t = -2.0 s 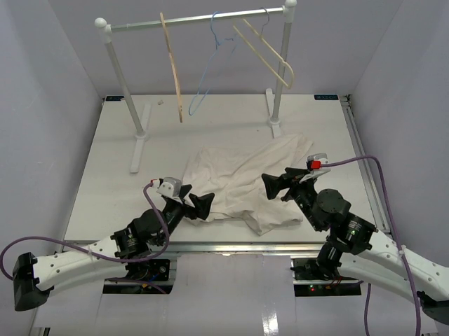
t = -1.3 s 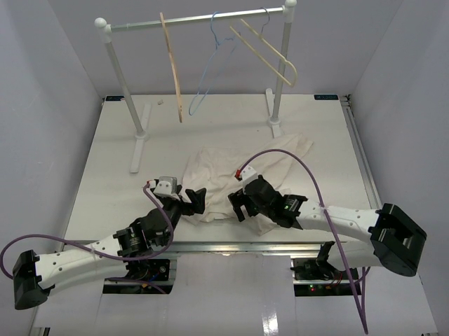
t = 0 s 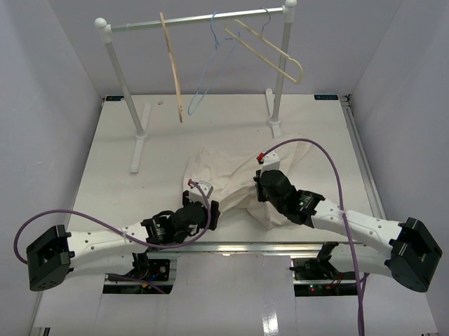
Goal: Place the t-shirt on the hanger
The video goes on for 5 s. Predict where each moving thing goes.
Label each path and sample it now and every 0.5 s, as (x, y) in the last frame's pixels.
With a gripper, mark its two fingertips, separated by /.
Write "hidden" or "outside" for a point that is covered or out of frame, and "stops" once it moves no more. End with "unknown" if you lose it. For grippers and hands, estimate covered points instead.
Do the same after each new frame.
robot's left gripper: (202, 205)/(219, 211) (198, 208)/(213, 212) (196, 207)/(209, 209) (206, 210)/(212, 211) (209, 193)/(209, 193) (198, 193)/(198, 193) (201, 199)/(201, 199) stops
robot's right gripper: (258, 184)/(258, 184) (257, 182)/(257, 182) (257, 183)/(257, 183) (257, 183)/(257, 183) (261, 178)/(261, 178) (255, 183)/(256, 183) (239, 147)/(256, 139) (264, 69)/(289, 61) (267, 68)/(289, 58) (267, 70)/(280, 63) (265, 64)/(274, 60)

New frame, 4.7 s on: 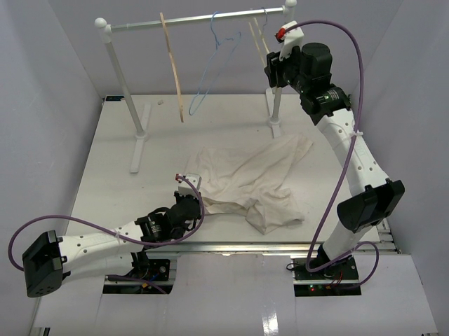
cream plastic hanger: (266, 51) (265, 46) (265, 43) (264, 40) (265, 40) (265, 77) (258, 153) (258, 192) (252, 206) stops
robot's left gripper: (200, 197)/(200, 197) (200, 197)/(200, 197) (200, 198)/(200, 198) (200, 198)/(200, 198) (200, 198)/(200, 198) (200, 198)/(200, 198) (202, 197)/(202, 197) (202, 186)/(202, 186) (199, 180)/(199, 180) stops
robot's right gripper: (266, 69)/(278, 63) (266, 61)/(275, 58) (268, 61)/(273, 59) (273, 59)/(273, 58) (273, 54)/(274, 53) (282, 89)/(282, 89) (262, 172)/(262, 172) (275, 205)/(275, 205) (271, 222)/(271, 222) stops

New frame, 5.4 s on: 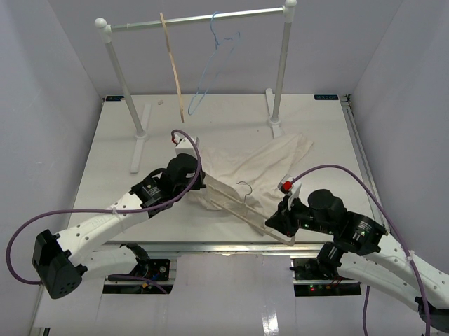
cream plastic hanger: (246, 210) (239, 200) (231, 189) (225, 184) (227, 183) (231, 181) (230, 179) (227, 179) (223, 178) stops
robot's left gripper: (203, 174)/(203, 174) (211, 172)/(211, 172) (223, 167)/(223, 167) (212, 163)/(229, 166) (197, 154)/(214, 162) (188, 160)/(205, 167) (198, 157)/(205, 159) (199, 157)/(199, 157) (206, 160)/(206, 160) (207, 157)/(207, 157) (203, 154)/(214, 157)
robot's right gripper: (266, 222)/(266, 222) (257, 212)/(257, 211) (244, 197)/(245, 197) (242, 197)/(242, 197) (243, 199)/(243, 198) (248, 196)/(248, 196) (246, 197)/(247, 197) (244, 196)/(244, 196) (241, 195)/(241, 195) stops

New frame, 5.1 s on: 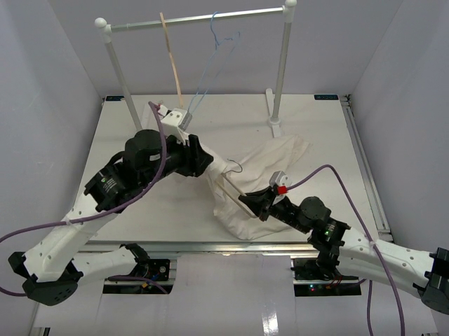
white t-shirt: (243, 182) (240, 188) (238, 191) (237, 193) (235, 197) (234, 197) (234, 196) (231, 197) (228, 201) (229, 202) (232, 203)
cream plastic hanger: (220, 178) (224, 190) (224, 199) (222, 204) (220, 211) (220, 209) (220, 209) (221, 212) (221, 217) (219, 211) (215, 191)
robot's left gripper: (200, 153)/(212, 157) (184, 143)/(196, 155) (210, 174)/(212, 191) (213, 189)/(213, 204) (212, 203)/(212, 207) (212, 198)/(213, 210) (212, 196)/(212, 207) (205, 188)/(206, 208) (207, 204)/(207, 218) (209, 213)/(209, 213) (206, 193)/(206, 193)
robot's right gripper: (239, 196)/(239, 195) (244, 205)/(245, 204) (245, 211)/(245, 211) (244, 215)/(244, 215) (244, 216)/(244, 216) (244, 212)/(244, 212) (244, 212)/(244, 212) (246, 218)/(246, 217) (246, 222)/(246, 221) (246, 216)/(246, 213) (251, 191)/(264, 177)

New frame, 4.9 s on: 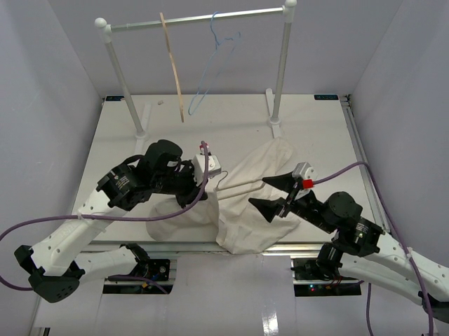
cream plastic hanger: (217, 194) (212, 185) (208, 179) (208, 177) (207, 178) (207, 182) (208, 186) (212, 188) (210, 187) (210, 187) (212, 191)
robot's left gripper: (207, 197)/(207, 197) (205, 188)/(205, 188) (203, 182)/(203, 182) (203, 182)/(203, 182) (202, 181)/(202, 181) (202, 181)/(202, 181) (201, 193)/(201, 193) (204, 195)/(204, 195) (203, 195)/(203, 195) (202, 194)/(202, 194) (204, 199)/(204, 199)
robot's right gripper: (249, 198)/(261, 179) (237, 196)/(246, 189) (228, 207)/(235, 203) (219, 213)/(228, 210) (224, 215)/(233, 213) (233, 215)/(233, 215) (259, 174)/(259, 174) (262, 170)/(262, 170) (262, 170)/(262, 170) (259, 180)/(260, 180) (264, 170)/(264, 170)

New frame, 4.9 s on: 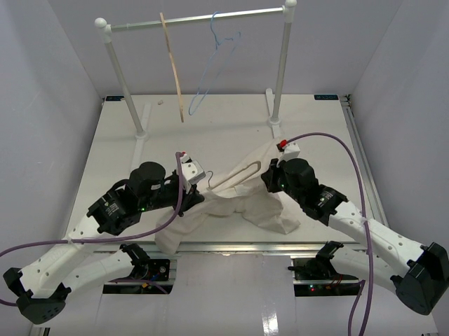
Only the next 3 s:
white t-shirt: (231, 200) (233, 195) (233, 197) (235, 200) (237, 202) (238, 199) (245, 194)
cream plastic hanger: (212, 190) (214, 195) (221, 198) (225, 203) (231, 205) (242, 197) (249, 186)
robot's left gripper: (204, 198)/(204, 198) (205, 203)/(205, 203) (212, 207)/(212, 207) (219, 213)/(219, 213) (221, 214)/(221, 214) (212, 183)/(217, 190) (179, 171)/(189, 180)
robot's right gripper: (263, 175)/(264, 175) (267, 161)/(267, 161) (250, 174)/(251, 173) (243, 187)/(247, 177) (223, 197)/(225, 185) (234, 186)/(234, 186) (243, 171)/(243, 170)

